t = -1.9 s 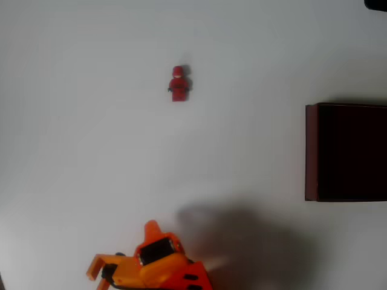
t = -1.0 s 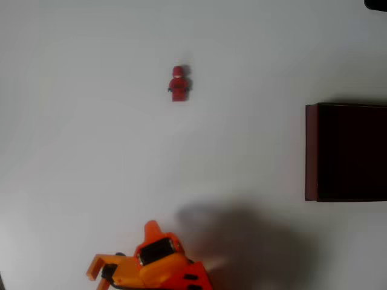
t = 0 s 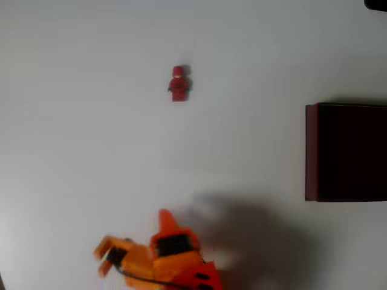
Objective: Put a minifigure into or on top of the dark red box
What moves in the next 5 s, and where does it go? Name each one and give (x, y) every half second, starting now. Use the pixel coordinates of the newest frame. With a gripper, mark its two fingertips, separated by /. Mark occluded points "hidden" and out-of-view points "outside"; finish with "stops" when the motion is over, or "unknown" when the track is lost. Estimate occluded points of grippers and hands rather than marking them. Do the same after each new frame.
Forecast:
gripper: (167, 219)/(166, 214) (180, 207)/(203, 201) (170, 204)/(193, 209) (171, 172)/(197, 176) (173, 146)/(197, 149) (174, 124)/(198, 126) (168, 114)/(192, 115) (167, 106)/(191, 107) (166, 99)/(188, 99) (165, 94)/(180, 95) (165, 90)/(172, 90)

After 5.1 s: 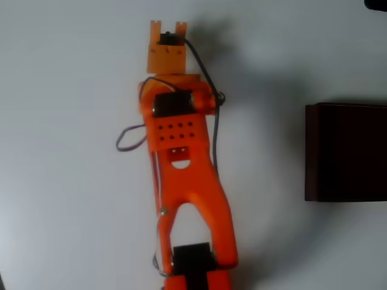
gripper: (165, 89)/(172, 89) (214, 114)/(221, 112) (306, 172)/(314, 171) (356, 185)/(363, 184) (355, 176)/(375, 173) (303, 172)/(320, 165) (196, 187)/(197, 186) (154, 214)/(154, 214) (147, 228)/(147, 228) (138, 232)/(138, 232) (136, 233)/(136, 233)

